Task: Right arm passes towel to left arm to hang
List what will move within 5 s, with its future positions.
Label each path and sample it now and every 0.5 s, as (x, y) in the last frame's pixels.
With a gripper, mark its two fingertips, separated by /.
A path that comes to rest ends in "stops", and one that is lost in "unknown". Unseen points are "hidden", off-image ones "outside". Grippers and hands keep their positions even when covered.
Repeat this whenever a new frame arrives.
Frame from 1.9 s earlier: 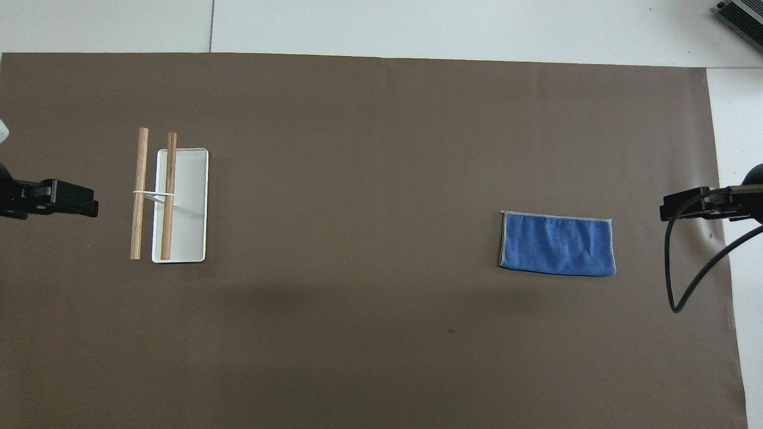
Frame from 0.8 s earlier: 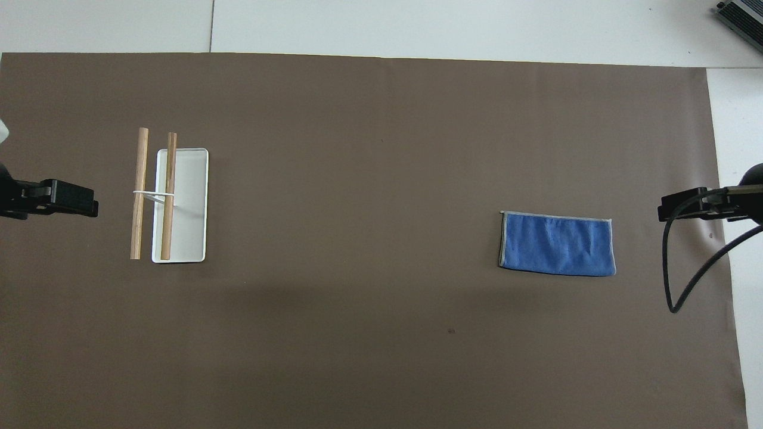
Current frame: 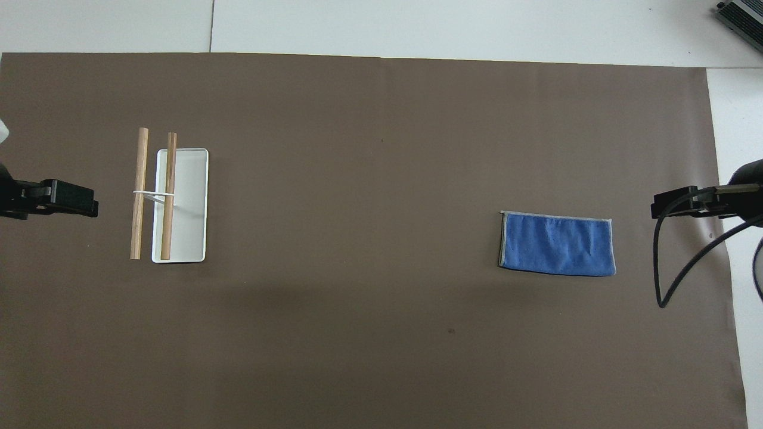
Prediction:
blue towel: (557, 244) (557, 244) (557, 244) (557, 244) (557, 244) (559, 242) (555, 219) (543, 188) (529, 167) (503, 152) (458, 142)
robot's left gripper: (88, 207)/(21, 210) (89, 207)/(21, 210) (89, 208)/(21, 210) (89, 208)/(21, 210) (89, 208)/(21, 210) (89, 208)/(21, 210) (89, 208)/(21, 210) (89, 208)/(21, 210) (89, 208)/(21, 210) (94, 208)/(26, 210) (111, 210)/(44, 209)
robot's right gripper: (717, 210)/(655, 211) (638, 212)/(588, 214) (596, 231)/(554, 232) (599, 239)/(559, 239) (595, 242)/(555, 242) (573, 240)/(564, 240) (570, 216)/(566, 216) (556, 183)/(552, 182) (535, 162)/(532, 159) (515, 140)/(514, 136) (473, 129)/(473, 124)

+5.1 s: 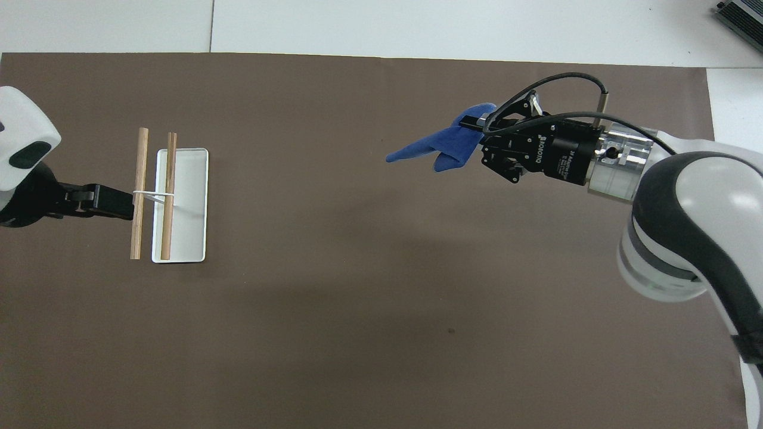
blue towel: (448, 141) (393, 150) (364, 157) (344, 158) (338, 159) (338, 159) (303, 158) (224, 158) (161, 153) (142, 153) (147, 159)
robot's left gripper: (124, 210)/(57, 209) (213, 172)/(161, 201) (259, 126)/(236, 179) (277, 116)/(265, 170) (301, 115)/(292, 164) (300, 135)/(299, 141) (270, 126)/(270, 128) (179, 119)/(179, 120) (96, 124)/(96, 125) (65, 131)/(64, 132) (88, 141)/(88, 142)
robot's right gripper: (460, 128)/(460, 123) (410, 137)/(411, 132) (381, 147)/(382, 141) (363, 150)/(365, 145) (356, 153)/(358, 147) (357, 152)/(359, 147) (369, 158)/(377, 136) (425, 168)/(416, 127) (505, 174)/(470, 154) (587, 175)/(542, 164) (678, 188)/(623, 173)

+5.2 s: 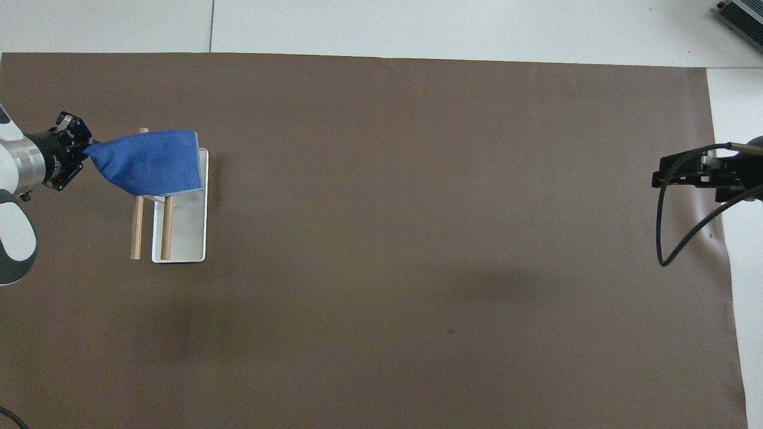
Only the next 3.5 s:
robot's left gripper: (89, 141)/(88, 142) (81, 120)/(72, 156) (58, 94)/(43, 144) (66, 104)/(35, 156) (60, 170)/outside (53, 175)/outside (54, 163)/outside unknown
robot's right gripper: (714, 193)/(655, 180) (742, 206)/(676, 194) (736, 211)/(671, 199) stops

